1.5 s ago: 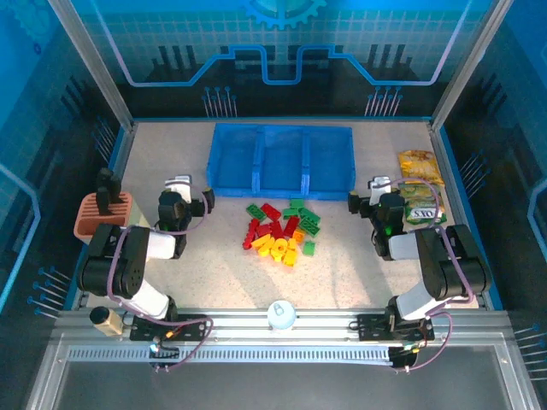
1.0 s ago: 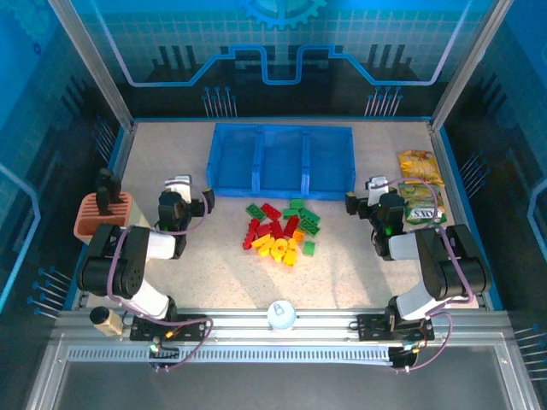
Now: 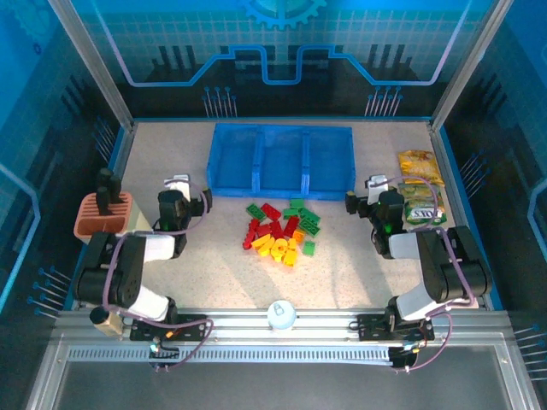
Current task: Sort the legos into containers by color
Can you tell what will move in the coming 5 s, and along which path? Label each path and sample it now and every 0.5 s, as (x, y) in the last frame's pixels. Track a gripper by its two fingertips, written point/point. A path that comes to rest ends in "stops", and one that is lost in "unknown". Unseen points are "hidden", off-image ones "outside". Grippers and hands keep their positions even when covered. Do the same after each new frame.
long yellow lego brick: (267, 247) (267, 247) (267, 247) (267, 247) hidden hidden hidden hidden (268, 225) hidden hidden
rounded yellow lego piece: (279, 249) (279, 249) (279, 249) (279, 249) (281, 248) (284, 247) (289, 246) stops
small yellow lego brick: (292, 244) (292, 244) (292, 244) (292, 244) (294, 244) (297, 245) (302, 247) stops
robot's left gripper: (174, 190)/(204, 189) (172, 163)/(202, 152) (222, 234)/(247, 233) (242, 260)/(264, 263) (250, 258)/(269, 262) (253, 248)/(269, 252) (265, 248)/(275, 250) (269, 251)/(275, 253) (258, 223)/(264, 224) (231, 174)/(237, 173) (232, 167)/(238, 165)
robot's right gripper: (352, 192)/(381, 188) (349, 147)/(379, 152) (326, 188)/(352, 189) (313, 234)/(335, 231) (315, 241)/(335, 238) (315, 243)/(334, 240) (322, 245)/(340, 244) (322, 246)/(340, 245) (320, 245)/(338, 243) (316, 249)/(333, 248) (315, 248)/(333, 247)

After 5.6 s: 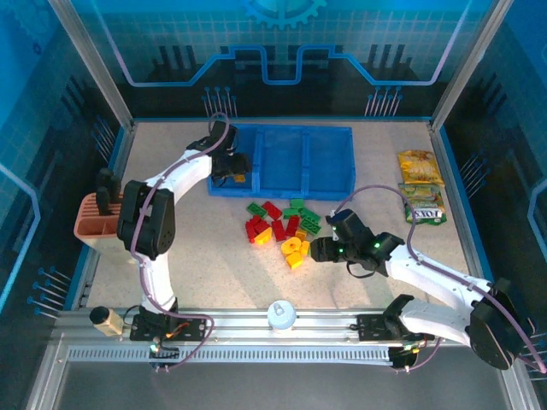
robot's left gripper: (226, 172)/(245, 168) (211, 157)/(232, 151) (213, 218)/(234, 215) (210, 233)/(230, 230) (209, 236)/(229, 233) (209, 236)/(229, 233) (232, 243)/(251, 244) (258, 231)/(276, 235) (261, 229)/(276, 234) (261, 242)/(273, 246) (259, 246)/(266, 249)
robot's right gripper: (315, 249)/(333, 247) (315, 247)/(333, 245) (309, 224)/(321, 223) (301, 209)/(306, 208) (307, 195)/(310, 195) (311, 180)/(316, 180) (306, 209)/(325, 208) (316, 222)/(335, 222) stops

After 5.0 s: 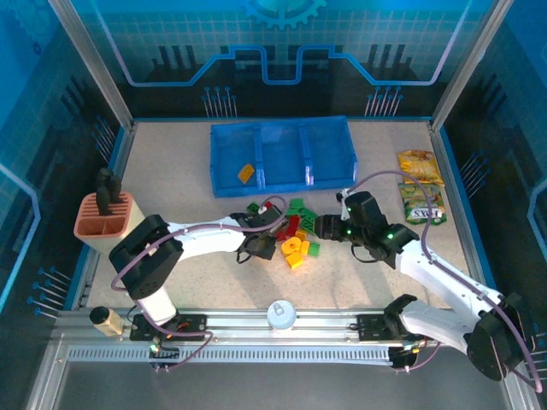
square yellow lego brick: (294, 261) (294, 261) (294, 261) (294, 261) (294, 261) hidden hidden hidden hidden hidden (229, 181)
robot's left gripper: (259, 246)/(265, 249) (240, 189)/(247, 188) (238, 162)/(245, 161) (236, 165)/(249, 163) (220, 157)/(237, 154) (208, 202)/(226, 199) (199, 220)/(217, 217) (206, 235)/(223, 232) (201, 245)/(218, 242) (204, 248)/(221, 246) (219, 245)/(237, 244)
robot's right gripper: (318, 223)/(337, 223) (320, 230)/(338, 230) (311, 240)/(330, 238) (307, 249)/(325, 246) (301, 254)/(321, 249) (288, 267)/(306, 258) (285, 261)/(293, 256) (244, 195)/(254, 190) (232, 174)/(240, 170) (226, 176)/(244, 169) (240, 166)/(260, 158)

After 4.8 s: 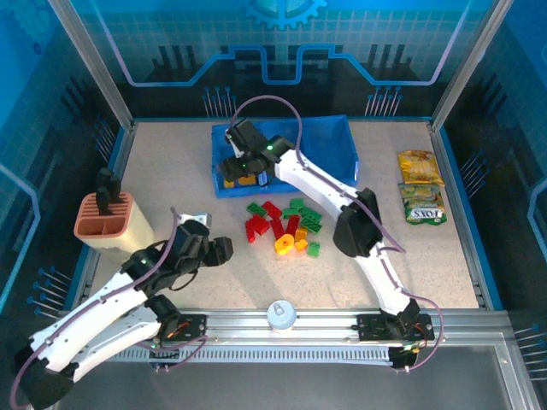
long red lego brick: (250, 232) hidden hidden hidden hidden hidden hidden (284, 178) stops
robot's left gripper: (211, 247)/(229, 245) (234, 238)/(252, 237) (247, 233)/(260, 233) (245, 237)/(255, 237) (245, 234)/(251, 234) (275, 170)/(281, 170) (282, 160)/(289, 161) (274, 155)/(290, 158) (245, 176)/(262, 177) (210, 226)/(226, 225) (202, 237)/(218, 234)
robot's right gripper: (228, 173)/(247, 165) (275, 186)/(296, 179) (318, 225)/(339, 222) (325, 226)/(345, 225) (325, 226)/(345, 224) (327, 232)/(346, 232) (333, 237)/(352, 237) (329, 241)/(348, 240) (309, 241)/(328, 236) (264, 228)/(282, 218) (256, 229)/(272, 217)

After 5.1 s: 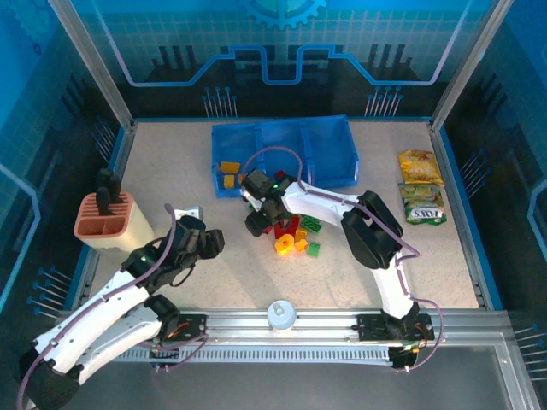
red lego brick: (267, 225) hidden hidden hidden (272, 177) (272, 177) (272, 177) (272, 177) hidden hidden hidden
robot's left gripper: (202, 238)/(218, 236) (201, 240)/(217, 238) (201, 240)/(218, 238) (205, 242)/(221, 240) (208, 243)/(225, 242) (232, 231)/(250, 231) (254, 213)/(270, 215) (252, 217)/(265, 219) (257, 218)/(263, 220) (275, 185)/(281, 186) (281, 166)/(286, 167)
robot's right gripper: (256, 230)/(272, 218) (258, 235)/(267, 226) (265, 207)/(274, 200) (281, 170)/(291, 166) (276, 171)/(293, 165) (289, 176)/(307, 169) (312, 208)/(331, 203) (320, 220)/(338, 216) (321, 222)/(339, 219) (327, 225)/(345, 223) (332, 229)/(351, 227)

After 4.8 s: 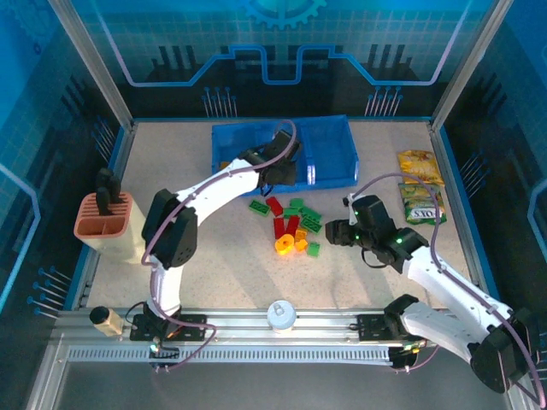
robot's left gripper: (281, 173)/(287, 174) (280, 165)/(286, 167) (275, 166)/(290, 169) (255, 166)/(272, 168) (220, 220)/(237, 219) (210, 231)/(227, 229) (209, 232)/(226, 230) (209, 232)/(226, 230) (209, 233)/(225, 231) (208, 233)/(225, 232) (220, 233)/(236, 233)
robot's right gripper: (330, 227)/(348, 225) (332, 230)/(351, 228) (331, 232)/(350, 230) (309, 231)/(328, 225) (275, 225)/(292, 219) (270, 228)/(285, 223) (270, 228)/(284, 224) (271, 230)/(285, 224) (270, 234)/(283, 228) (272, 227)/(280, 224) (290, 169)/(299, 168)

